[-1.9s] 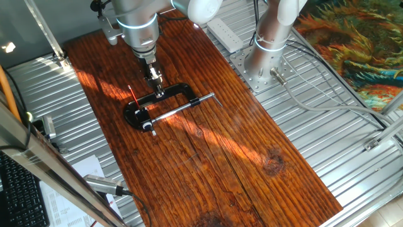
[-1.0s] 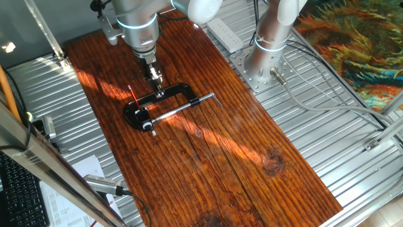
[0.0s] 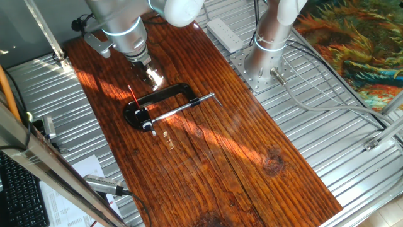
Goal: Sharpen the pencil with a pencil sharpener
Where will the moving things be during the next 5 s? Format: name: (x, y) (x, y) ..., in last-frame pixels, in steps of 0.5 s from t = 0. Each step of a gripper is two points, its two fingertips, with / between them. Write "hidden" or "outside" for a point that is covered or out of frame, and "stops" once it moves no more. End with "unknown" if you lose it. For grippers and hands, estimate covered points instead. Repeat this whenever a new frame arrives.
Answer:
gripper: (155, 89)/(152, 86) (154, 88)/(154, 88) (154, 88)/(154, 88) (153, 90)/(153, 90) (148, 94)/(148, 94) (142, 102)/(142, 102) (136, 112)/(136, 112) (134, 128)/(134, 128) (139, 136)/(139, 136) (139, 139)/(139, 139) (145, 138)/(142, 139)

